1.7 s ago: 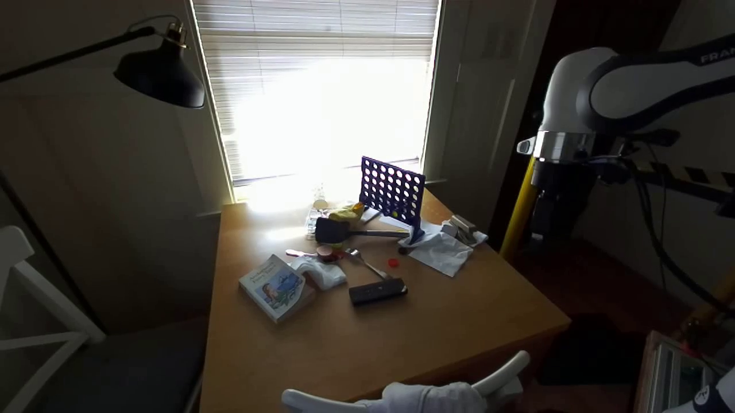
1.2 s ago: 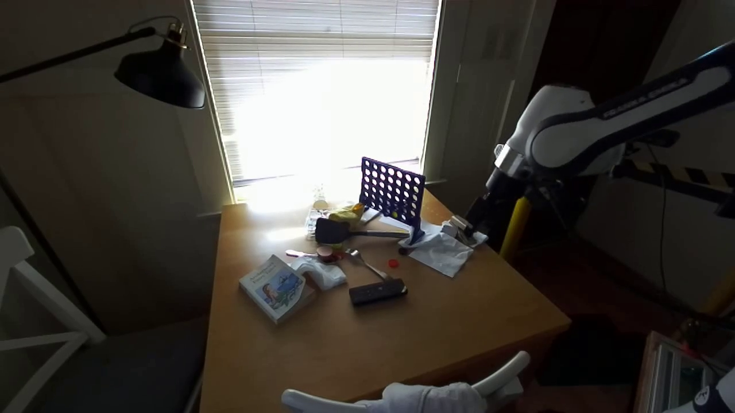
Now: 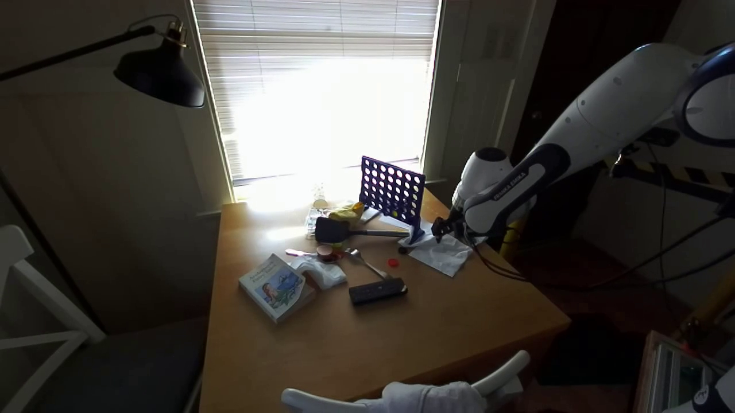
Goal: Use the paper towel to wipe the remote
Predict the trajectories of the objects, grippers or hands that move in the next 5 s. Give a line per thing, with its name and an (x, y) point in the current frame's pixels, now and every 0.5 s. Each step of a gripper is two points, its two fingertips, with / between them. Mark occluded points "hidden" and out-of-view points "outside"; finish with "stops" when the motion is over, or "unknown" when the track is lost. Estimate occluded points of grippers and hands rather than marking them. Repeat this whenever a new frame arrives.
white paper towel: (441, 252) (441, 252) (441, 252) (441, 251) (440, 247) (437, 246) (434, 247) (431, 247) (416, 255) (390, 269) (383, 287)
gripper: (465, 239)/(439, 241) (455, 244)/(430, 244) (453, 248)/(429, 248) (447, 251)/(432, 250) (440, 251)/(438, 251) (436, 245)/(435, 245) (426, 245)/(425, 245) (423, 253)/(422, 253) (410, 259)/(409, 259) (383, 275)/(382, 275) (381, 291)/(380, 292)

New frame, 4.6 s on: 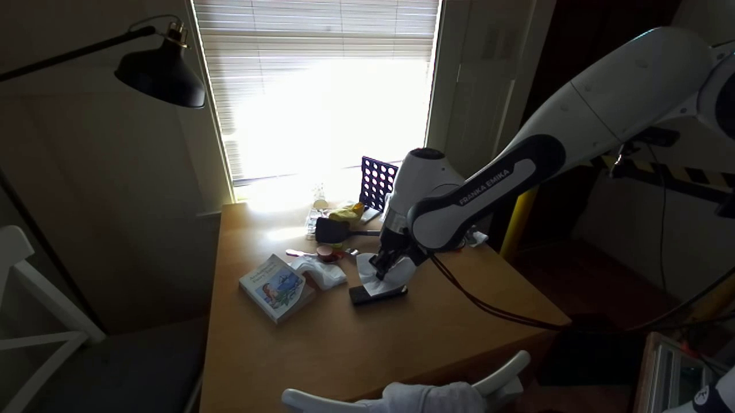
white paper towel: (385, 272) (382, 289) (384, 289) (390, 282) (396, 275) (394, 275) (389, 276) (390, 275) (395, 271) stops
black remote: (378, 291) (378, 291) (378, 291) (378, 291) (379, 290) (381, 288) (383, 285) (387, 282) (390, 280) stops
gripper: (381, 277)/(380, 277) (380, 293)/(380, 293) (382, 292)/(382, 293) (393, 284)/(392, 285) (396, 278)/(395, 278) (378, 290)/(378, 291) (377, 290)/(376, 291) (390, 276)/(389, 277) (402, 264)/(402, 265) (407, 260)/(406, 260) (391, 279)/(390, 280)

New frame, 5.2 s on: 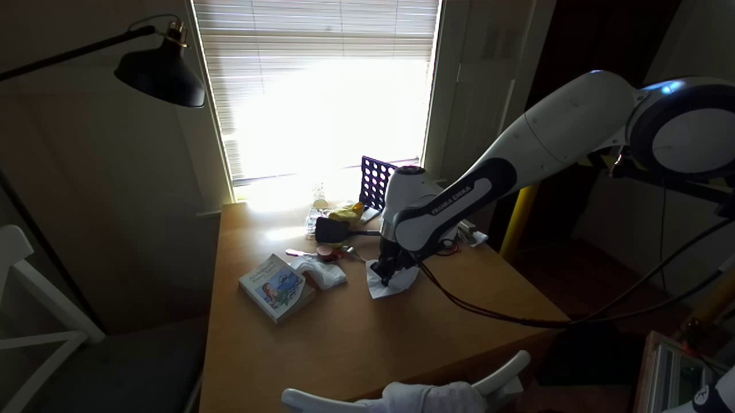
white paper towel: (392, 276) (398, 269) (411, 257) (399, 267) (388, 276) (380, 283) (371, 290) (374, 284) (383, 275) (392, 268) (398, 267)
black remote: (394, 278) (395, 277) (395, 278) (385, 285) (378, 289) (375, 290) (373, 290) (377, 285) (385, 278) (394, 272) (399, 271)
gripper: (387, 283)/(386, 284) (395, 275)/(394, 275) (407, 262)/(406, 263) (397, 271)/(396, 272) (382, 284)/(381, 284) (371, 287)/(370, 288) (365, 297)/(364, 297) (369, 289)/(368, 290) (378, 280)/(377, 281) (387, 276)/(386, 276) (393, 273)/(392, 273)

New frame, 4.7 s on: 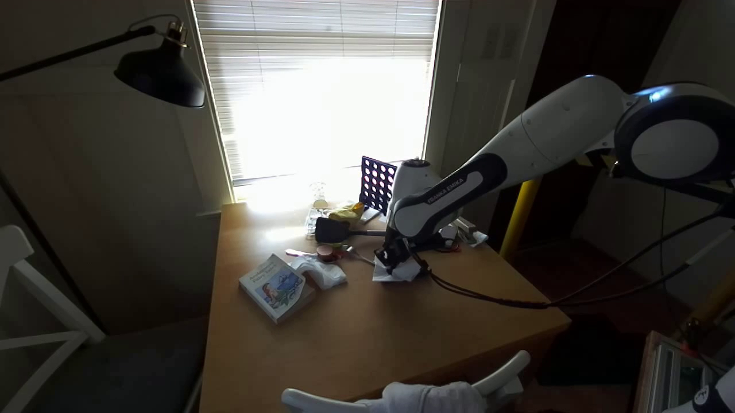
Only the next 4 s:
white paper towel: (396, 266) (399, 267) (407, 262) (414, 257) (405, 254) (380, 254) (361, 259) (350, 266) (350, 266)
black remote: (397, 271) (401, 271) (407, 269) (413, 267) stops
gripper: (391, 273)/(391, 273) (394, 275)/(393, 275) (396, 269)/(396, 269) (409, 264)/(408, 264) (408, 257)/(407, 257) (373, 263)/(372, 263) (362, 242)/(351, 244) (378, 249)/(354, 254) (429, 246)/(400, 254)

